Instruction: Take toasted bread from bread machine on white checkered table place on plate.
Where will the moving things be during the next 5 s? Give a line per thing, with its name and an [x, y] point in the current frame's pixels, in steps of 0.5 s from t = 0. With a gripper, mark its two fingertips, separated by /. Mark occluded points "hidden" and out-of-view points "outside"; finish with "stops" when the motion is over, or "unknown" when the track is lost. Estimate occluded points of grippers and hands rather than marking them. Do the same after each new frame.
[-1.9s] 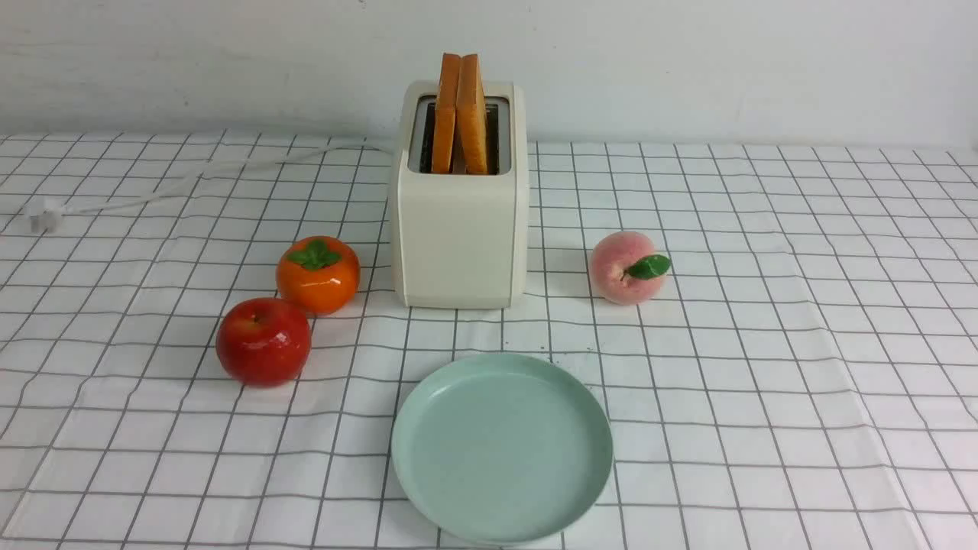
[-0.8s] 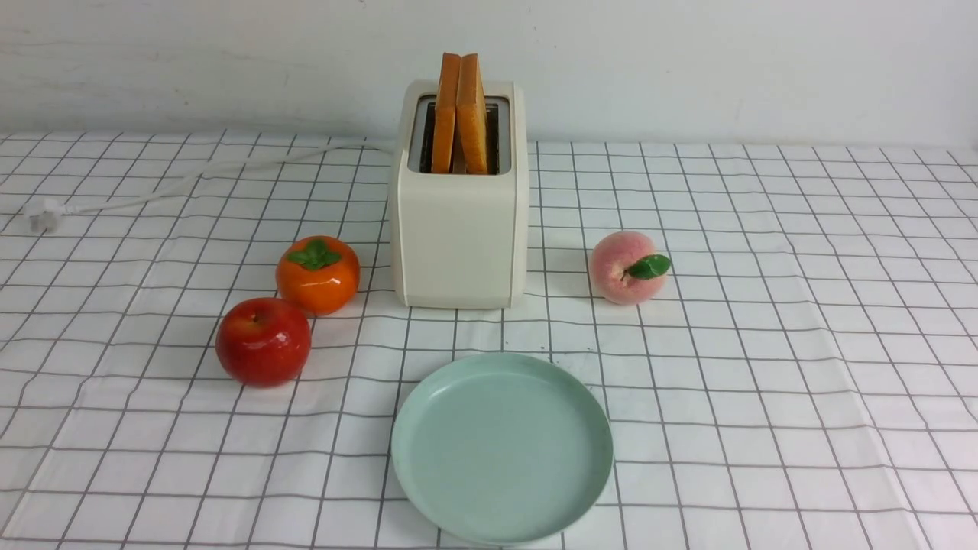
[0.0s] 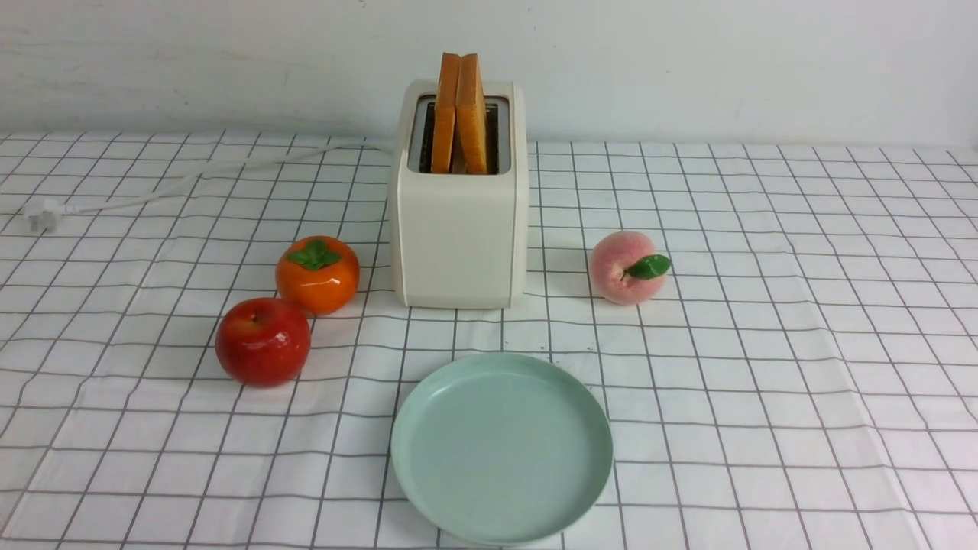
slice of toast: [445, 122] [445, 122] [445, 122] [445, 122] [443, 122] [436, 119] [445, 137] [478, 243] [533, 374] [547, 424] [538, 437]
robot's left gripper: outside [20, 477]/[20, 477] [244, 292]/[244, 292] [413, 104]/[444, 100] [424, 128]/[461, 130] [428, 97]/[450, 100] [433, 75]/[441, 76] outside [483, 327]/[492, 326] [492, 368]/[499, 367] [478, 398]/[494, 398]

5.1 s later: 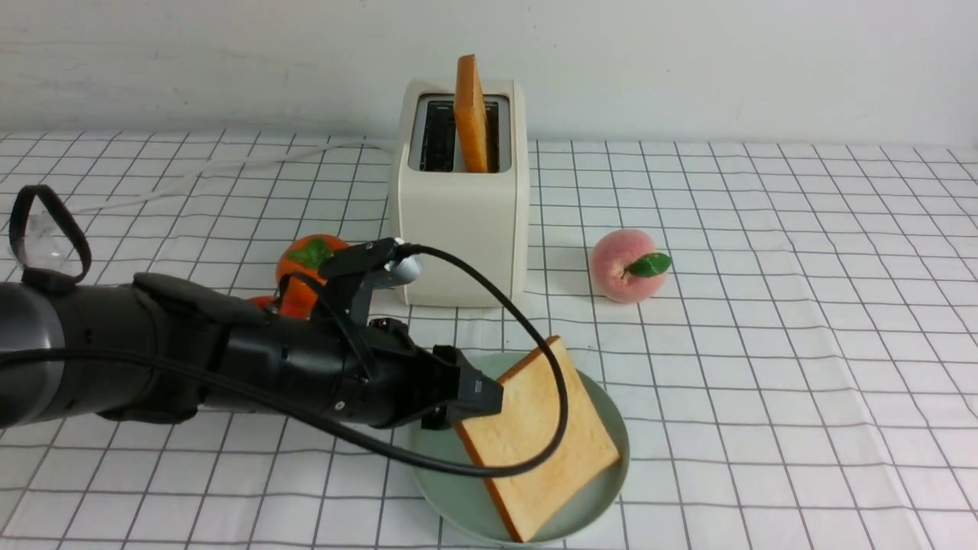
slice of toast: [536, 440] [521, 448] stops
slice of toast: [472, 122] [472, 122] [472, 122] [472, 122] [472, 122] [472, 122] [472, 122] [472, 122] [472, 122] [479, 121] [528, 79]
robot's left gripper: [467, 398]/[499, 399] [378, 202]/[427, 212] [229, 174]/[229, 174] [80, 193]/[80, 193] [164, 245]/[164, 245] [150, 235]/[150, 235] [149, 234]/[149, 234] [155, 238]/[155, 238] [157, 240]/[158, 240] [168, 248]/[170, 249] [165, 246]/[167, 246]
robot's right gripper: outside outside outside outside outside outside [853, 395]/[864, 397] [524, 160]/[527, 160] [436, 81]/[493, 67] [464, 111]/[493, 105] [481, 19]/[498, 17]

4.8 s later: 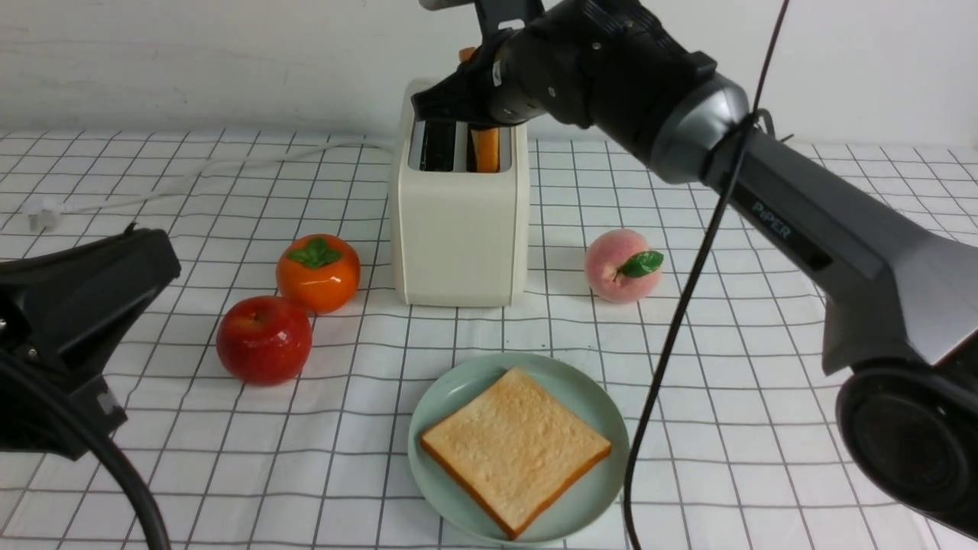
slice of toast: [481, 116] [597, 23] [848, 295] [511, 381] [491, 402] [499, 419] [509, 426] stops
robot's left gripper: [168, 248]/[170, 249] [179, 256]/[180, 257] [205, 279]/[205, 279] [206, 280]/[206, 280] [206, 280]/[206, 280] [206, 280]/[206, 281] [202, 280]/[202, 280] [77, 413]/[77, 413] [109, 474]/[109, 474] stops
robot's right gripper: [472, 98]/[486, 95] outside [842, 226]/[863, 222] [531, 345]/[542, 346] [522, 377]/[532, 378] [548, 367]/[591, 366] [790, 323]/[827, 321] outside outside outside outside

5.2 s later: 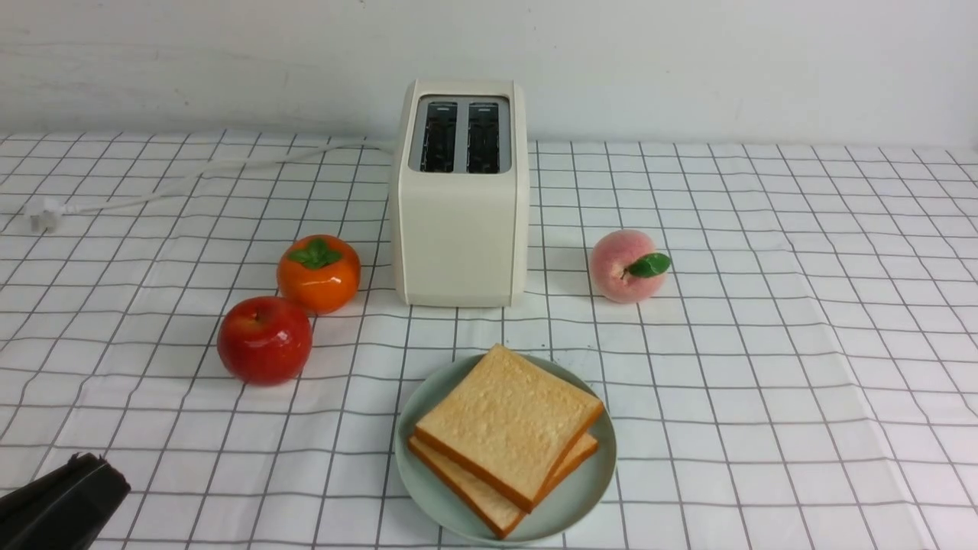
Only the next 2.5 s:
robot's left gripper: [107, 473]/[110, 475] [106, 472]/[111, 475] [90, 463]/[97, 466] outside outside outside

